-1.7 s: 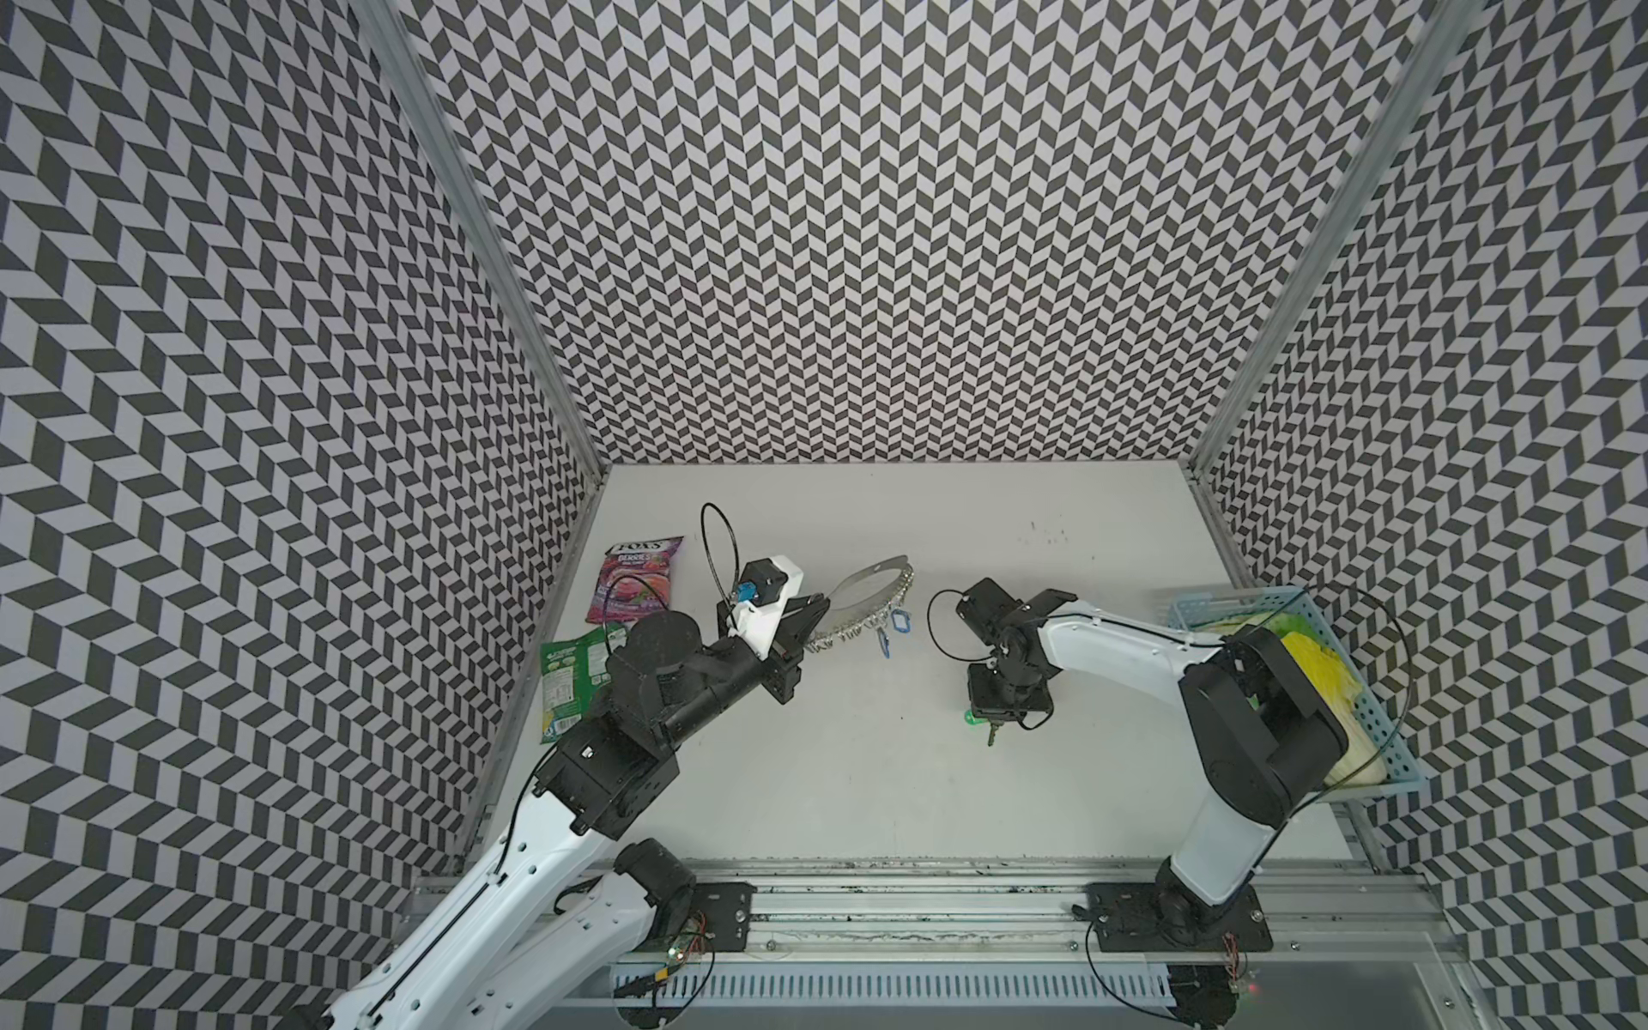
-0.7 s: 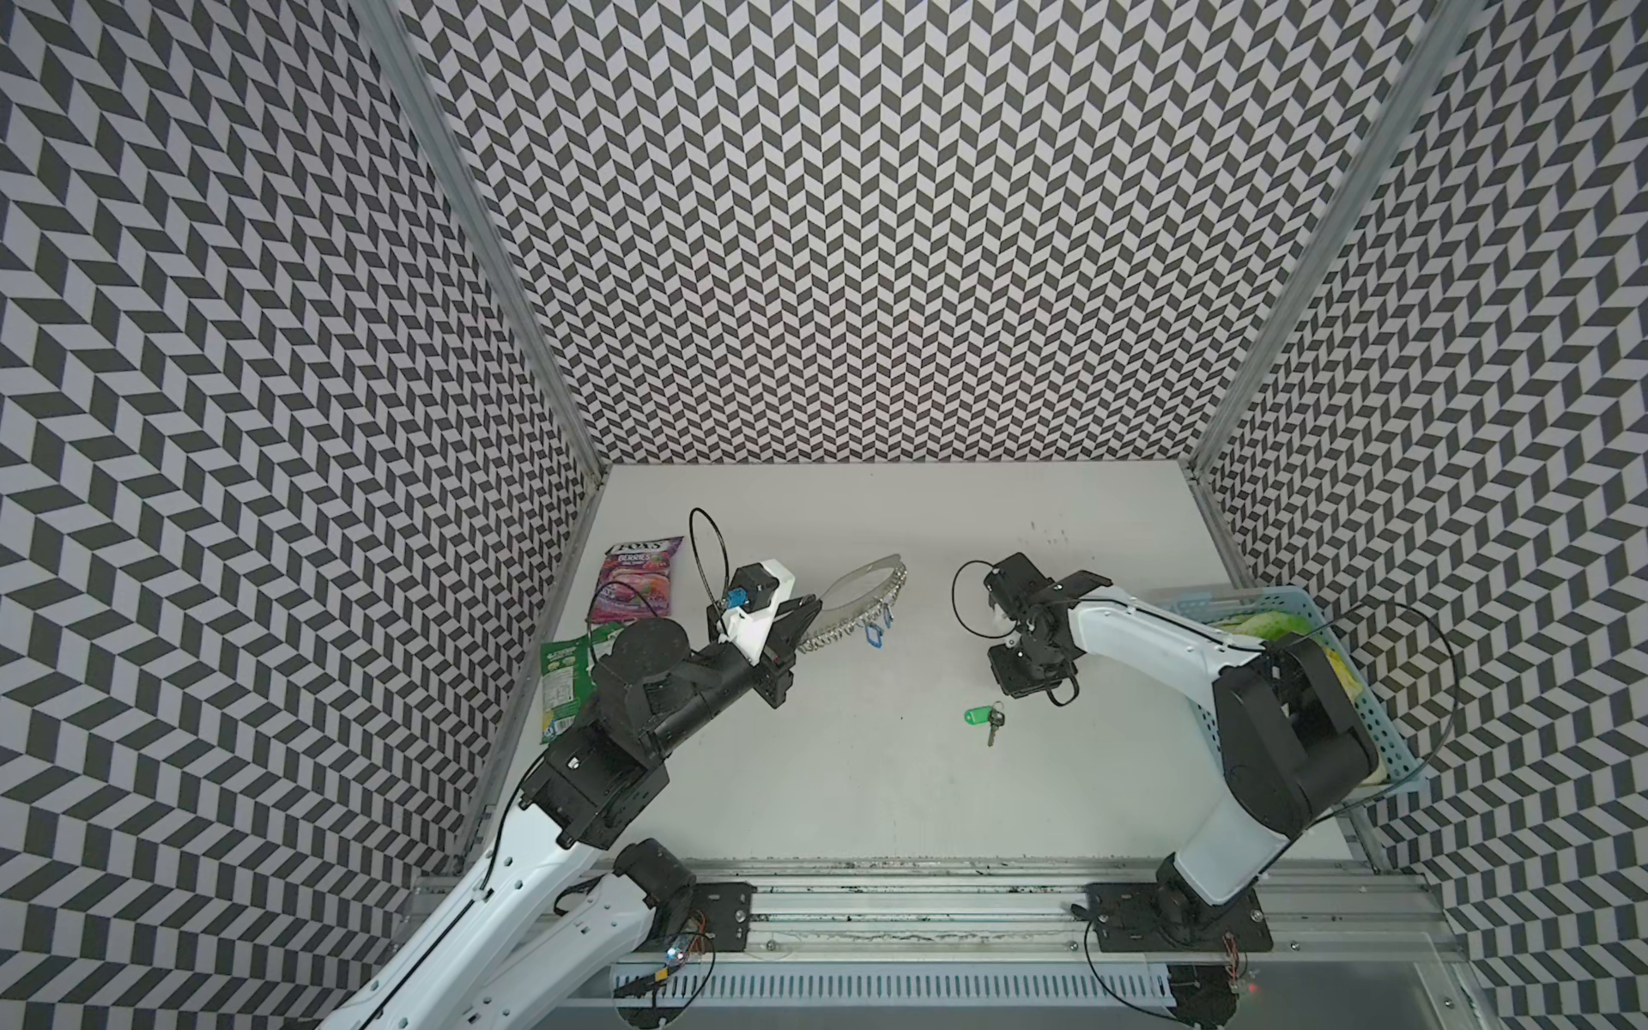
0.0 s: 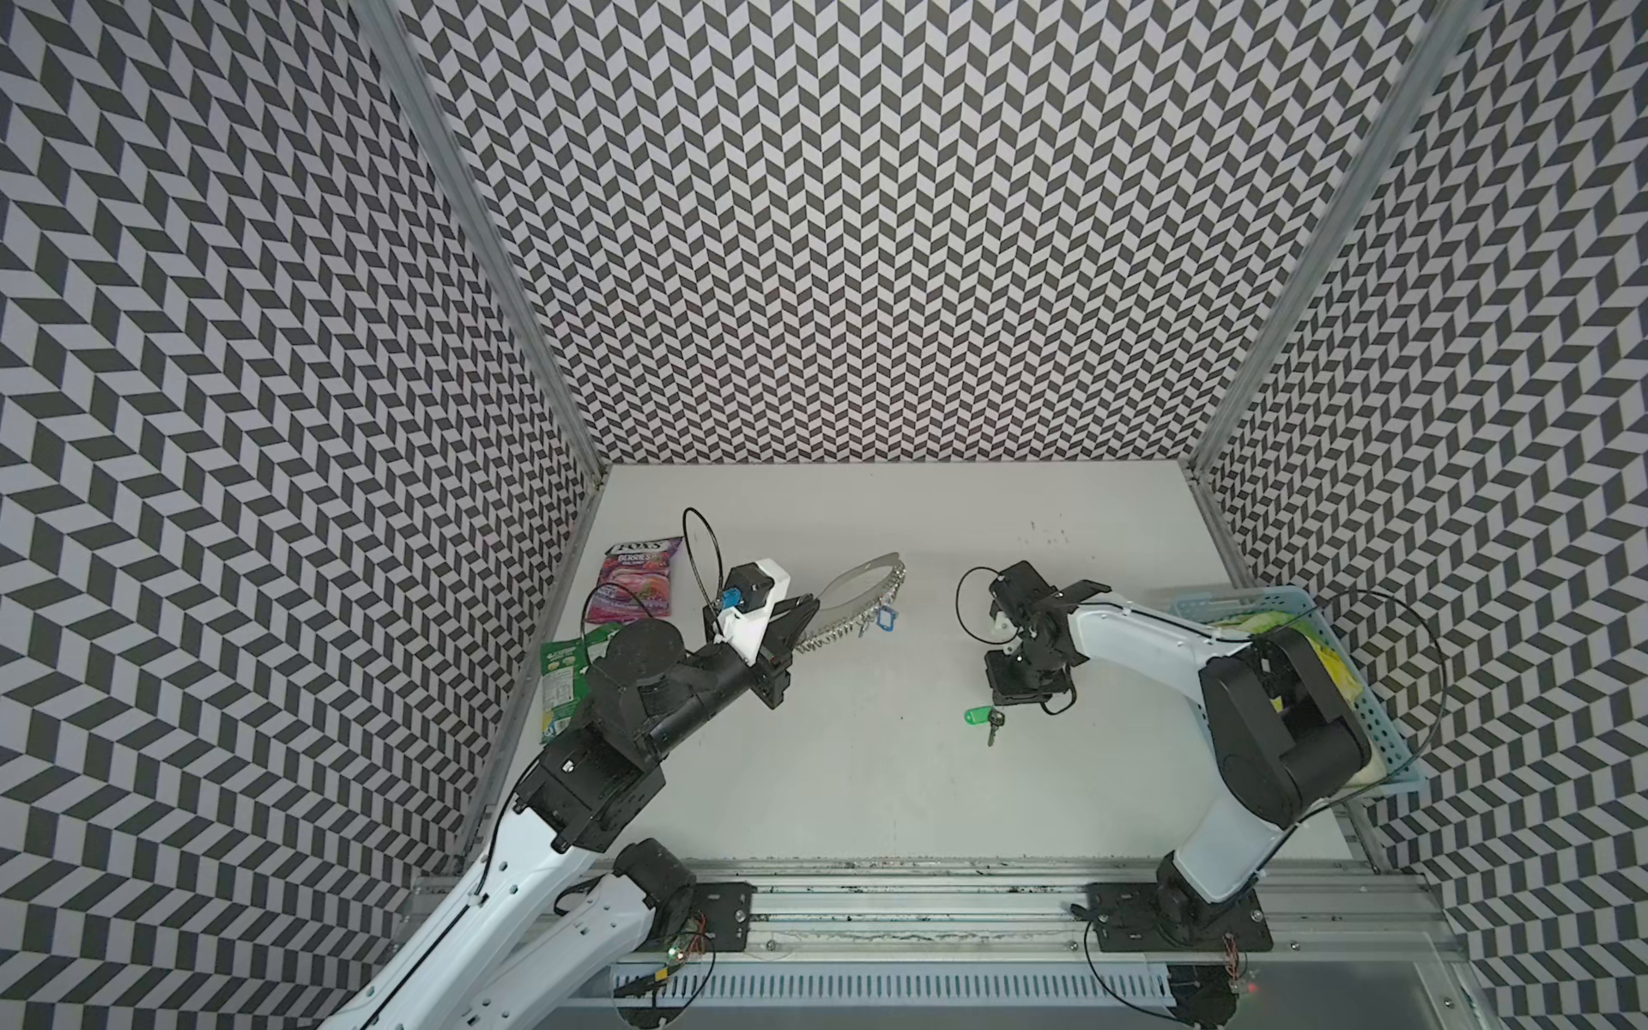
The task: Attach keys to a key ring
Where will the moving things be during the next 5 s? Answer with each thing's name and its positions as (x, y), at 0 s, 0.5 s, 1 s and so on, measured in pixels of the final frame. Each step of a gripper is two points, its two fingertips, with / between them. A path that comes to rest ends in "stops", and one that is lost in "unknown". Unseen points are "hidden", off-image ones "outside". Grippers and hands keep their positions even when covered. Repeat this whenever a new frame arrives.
robot's right gripper: (995, 701)/(1009, 699) (994, 706)/(1004, 705) (990, 708)/(998, 708) (986, 701)/(995, 701) (987, 701)/(993, 701) (989, 698)/(1000, 699) (987, 667)/(999, 668) (994, 692)/(1005, 694) stops

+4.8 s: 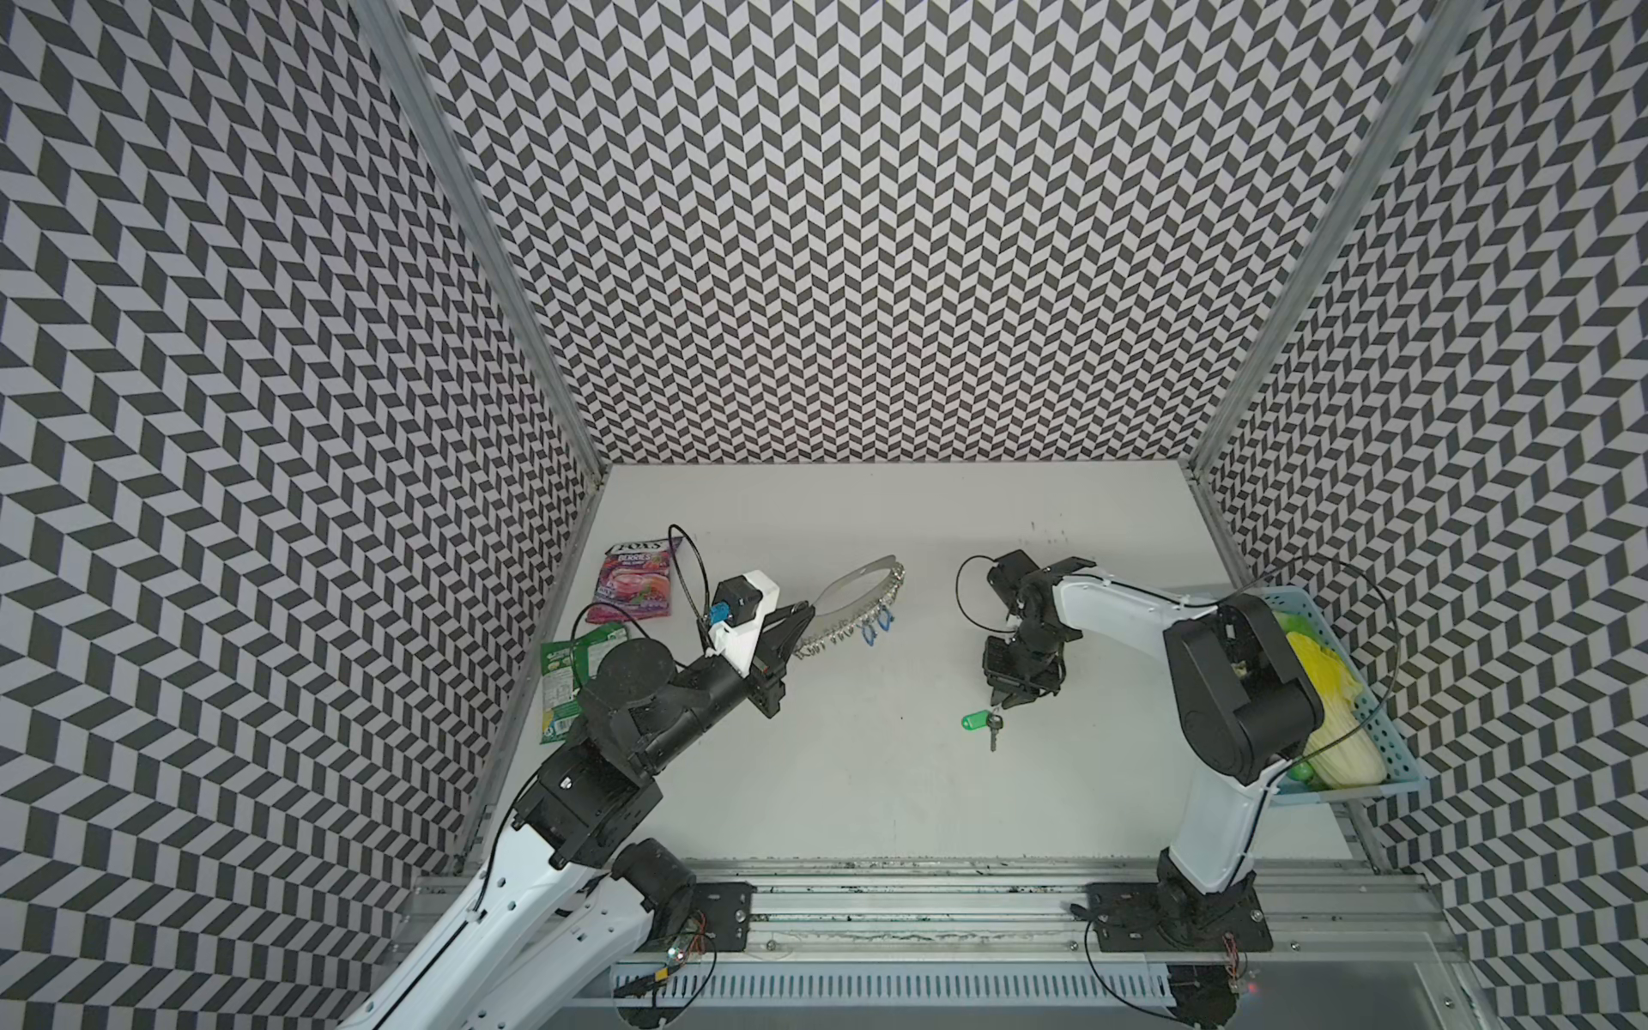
robot's right gripper: (993, 702)/(1003, 705) (993, 703)/(1000, 705) (995, 704)/(997, 705) (993, 640)/(994, 641) (1002, 690)/(1019, 700) (985, 690)/(999, 699) (988, 696)/(1001, 704) stops

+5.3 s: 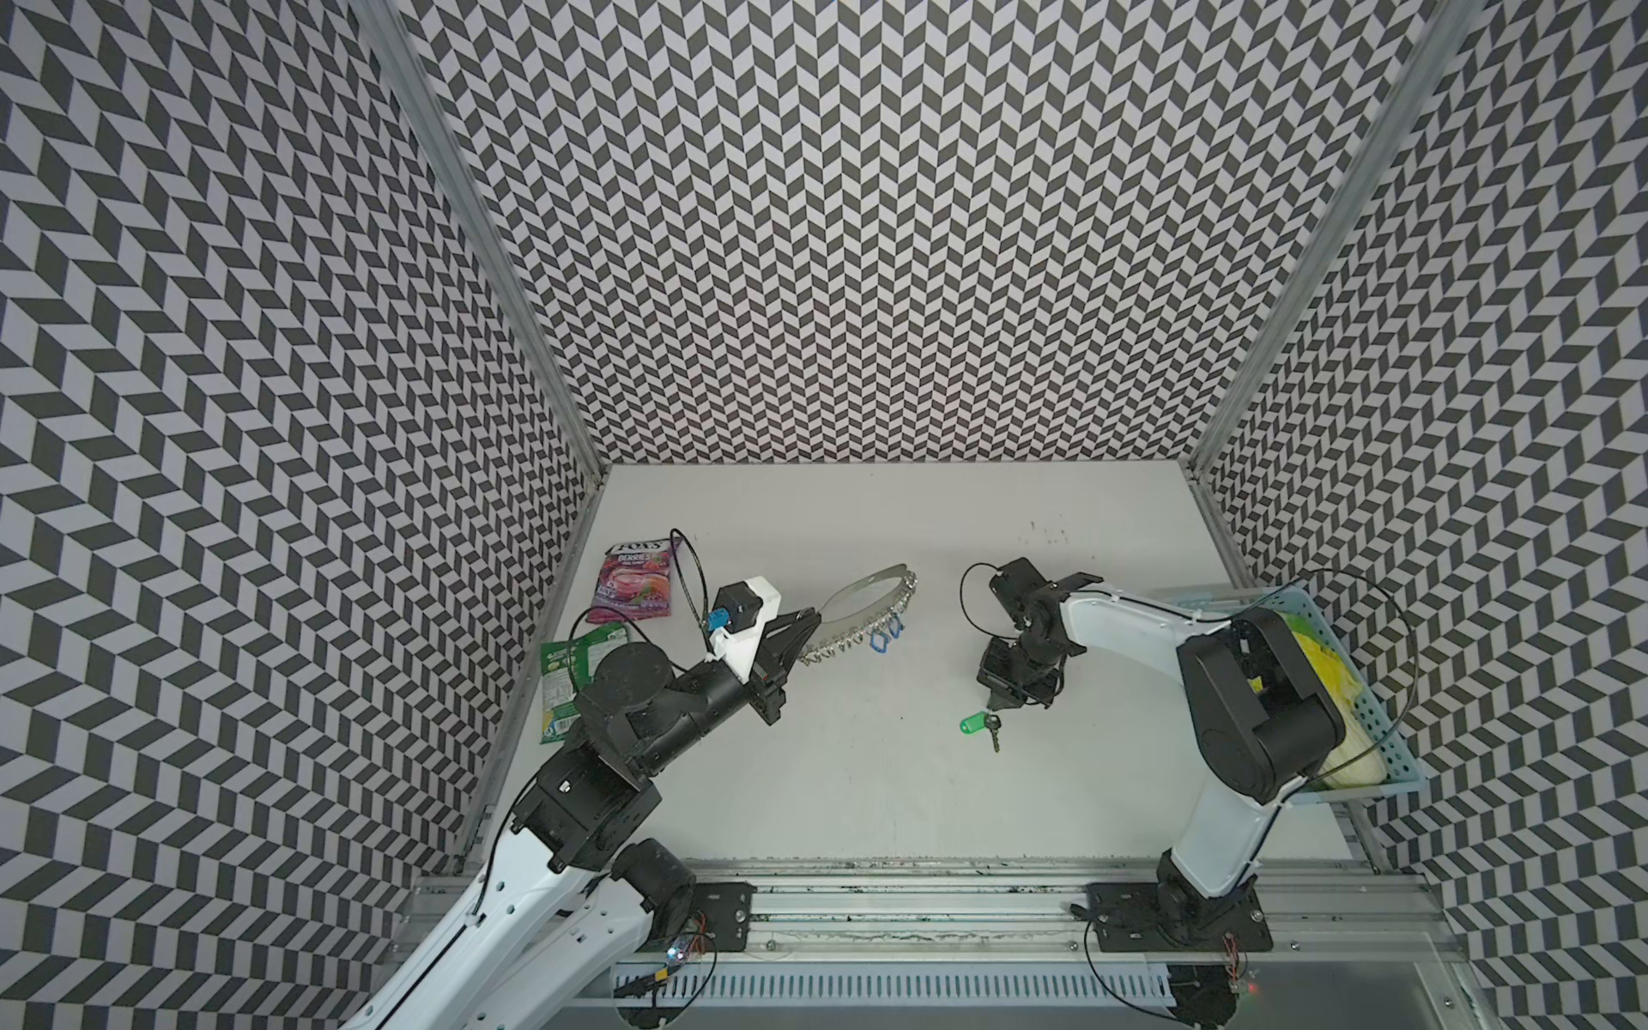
large metal key ring with blue tags: (857, 610) (857, 610) (861, 617) (893, 653) (920, 667) (936, 648) (949, 636) (965, 636) (974, 631) (990, 631) (1002, 639)
key with green tag: (984, 726) (985, 714) (991, 654) (1001, 536) (966, 491) (909, 543) (918, 568) (921, 571) stops
robot's left gripper: (817, 613)/(820, 617) (815, 612)/(818, 616) (818, 614)/(821, 617) (846, 637)/(849, 641) (892, 661)/(895, 666) (903, 639)/(905, 644) (925, 635)/(927, 640) (941, 629)/(943, 634) (942, 616)/(945, 620) (951, 615)/(954, 619) (957, 620)/(959, 623)
robot's right gripper: (990, 705)/(992, 706) (990, 702)/(991, 703) (992, 654)/(994, 655) (1017, 531)/(1018, 532) (981, 463)/(981, 464) (906, 517)/(907, 518) (917, 541)/(919, 542) (916, 553)/(918, 554) (935, 549)/(937, 550) stops

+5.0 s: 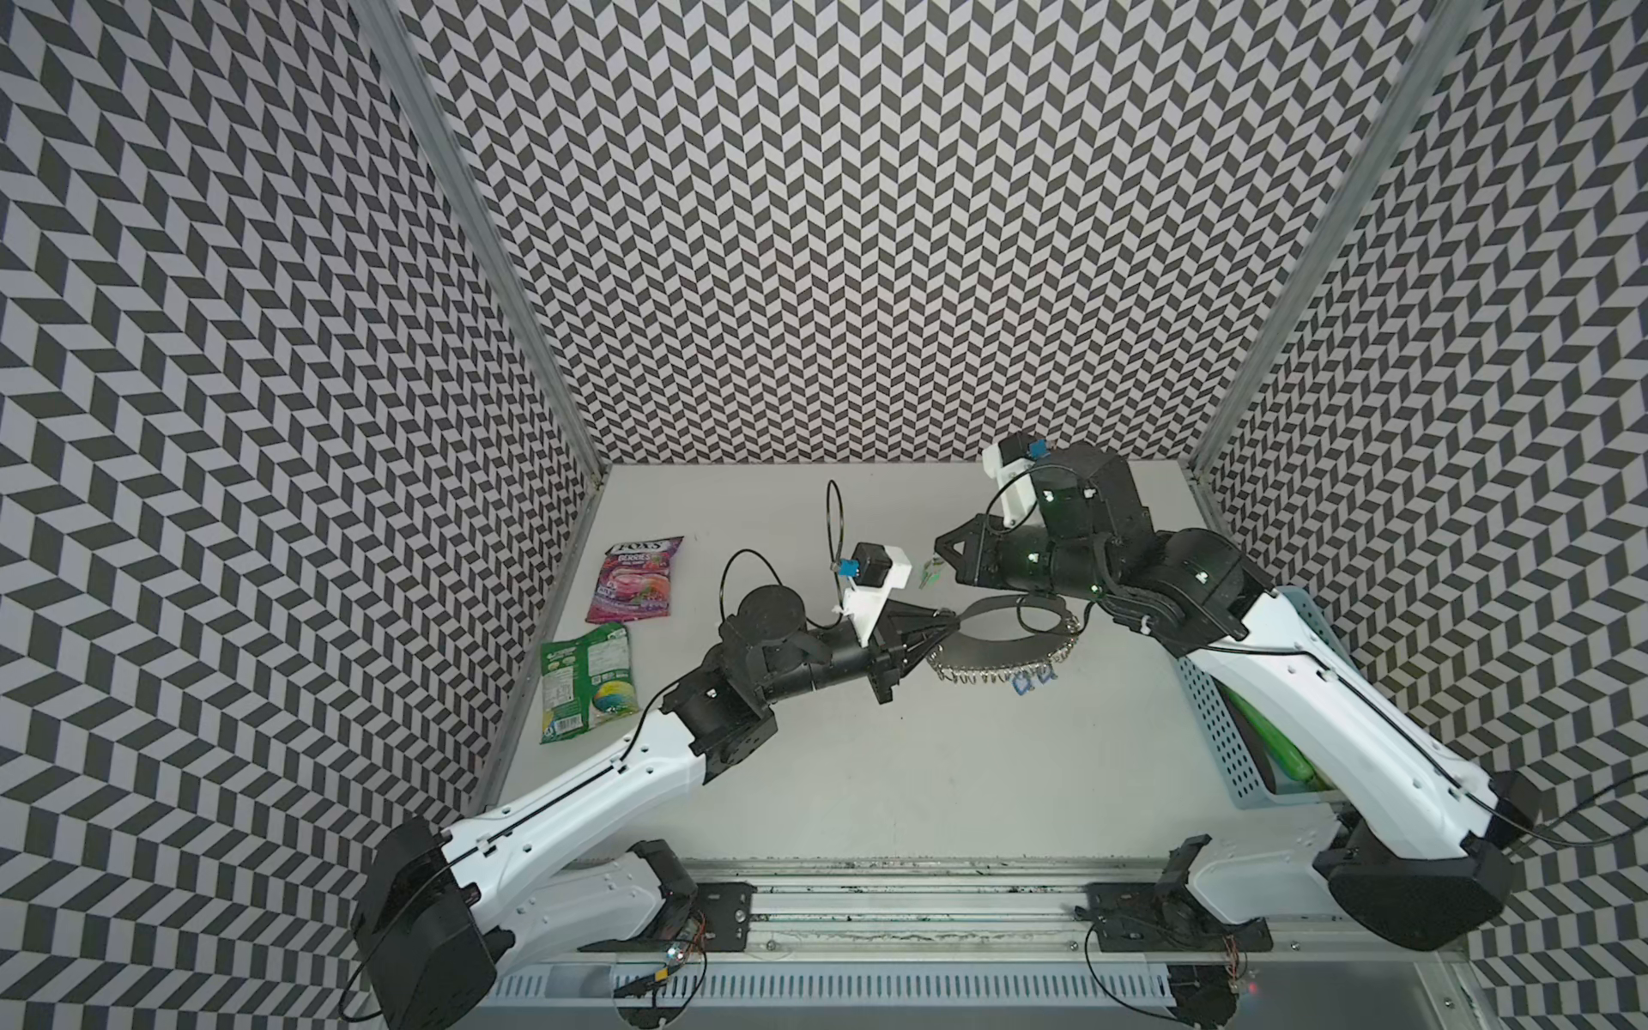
robot's left gripper: (957, 620)/(959, 623) (969, 616)/(971, 619) (973, 614)/(975, 617) (974, 598)/(976, 602) stops

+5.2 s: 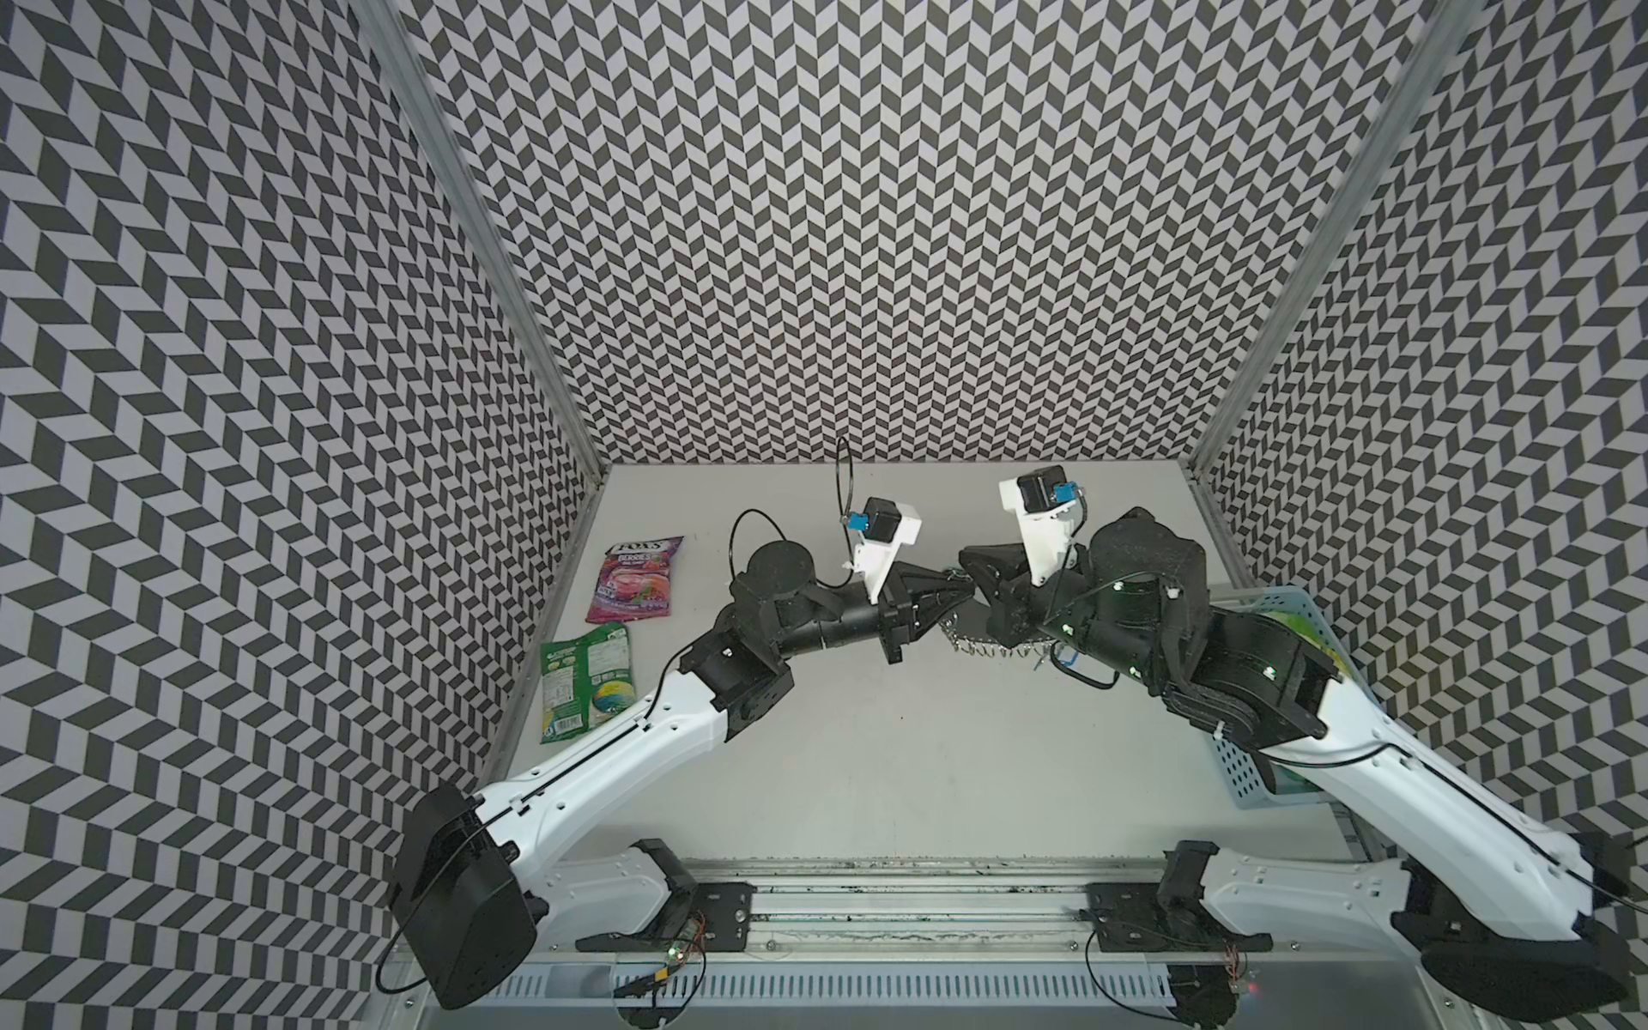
large metal key ring with blue tags: (1017, 613) (1008, 610) (1003, 610) (999, 611) (997, 614) (993, 630) (987, 646) (975, 657) (961, 669) (966, 679) (966, 685)
key with green tag: hidden hidden hidden hidden hidden hidden hidden (937, 632) (935, 649) (938, 661) (940, 667)
robot's left gripper: (972, 585)/(974, 589) (969, 586)/(972, 589) (967, 586)/(969, 590) (962, 589)/(965, 593) (960, 595)/(962, 599) (957, 600)/(959, 605) (953, 628)/(955, 633) (940, 648)/(942, 654) (933, 661)/(934, 667) (937, 671)/(939, 677) (938, 678)/(940, 683)
robot's right gripper: (964, 554)/(965, 553) (966, 556)/(968, 555) (964, 558)/(966, 557) (959, 561)/(966, 558) (951, 560)/(978, 547) (964, 514)/(992, 505) (929, 578)/(941, 574) (933, 602)/(939, 599) (930, 620)/(934, 618) (925, 634)/(928, 631) (924, 648)/(927, 647)

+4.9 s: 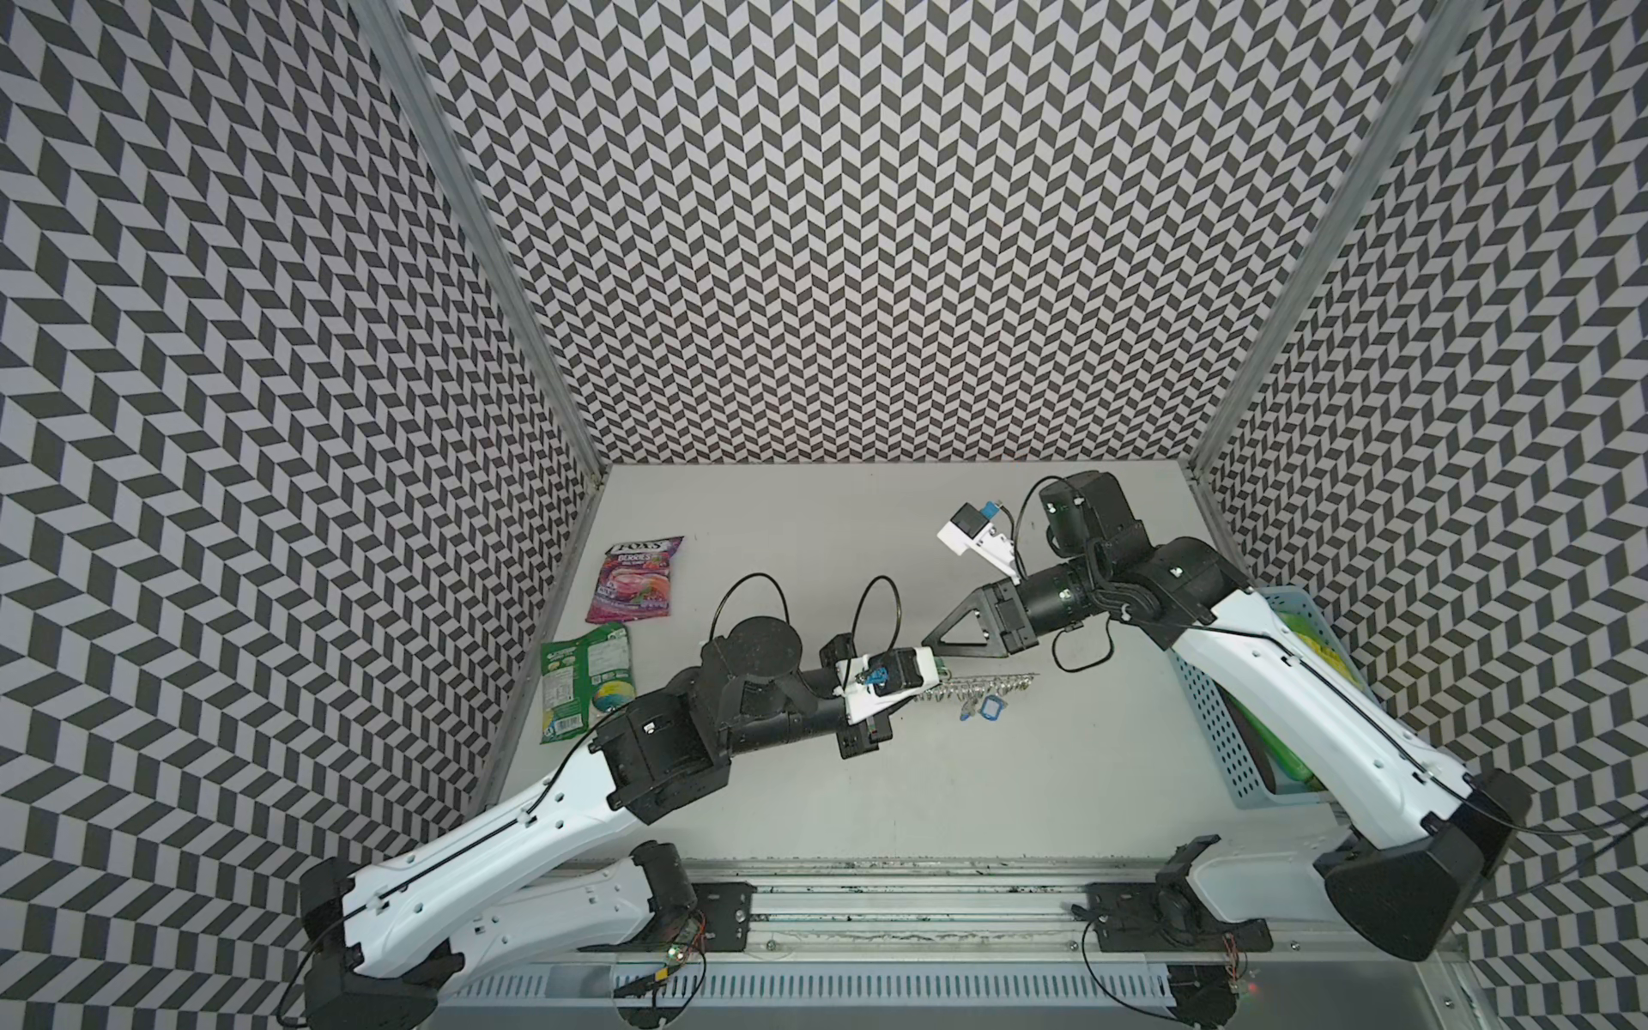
large metal key ring with blue tags: (966, 685) (966, 688) (968, 690) (986, 706) (979, 695) (981, 702) (979, 705) (976, 703) (960, 682) (933, 658) (930, 657)
robot's left gripper: (938, 676)/(939, 682) (938, 679)/(940, 684) (939, 680)/(940, 686) (956, 686)/(958, 692) (948, 674)/(949, 679) (949, 680)/(950, 686) (947, 681)/(948, 686) (944, 679)/(945, 684) (931, 656)/(933, 661) (910, 633)/(913, 638) (905, 636)/(908, 641)
robot's right gripper: (924, 648)/(928, 647) (921, 650)/(921, 650) (933, 621)/(939, 622) (948, 600)/(950, 598) (950, 636)/(953, 633) (943, 654)/(946, 650) (942, 668)/(946, 664) (942, 667)/(943, 666) (940, 650)/(940, 650) (920, 632)/(922, 632) (923, 627)/(934, 627)

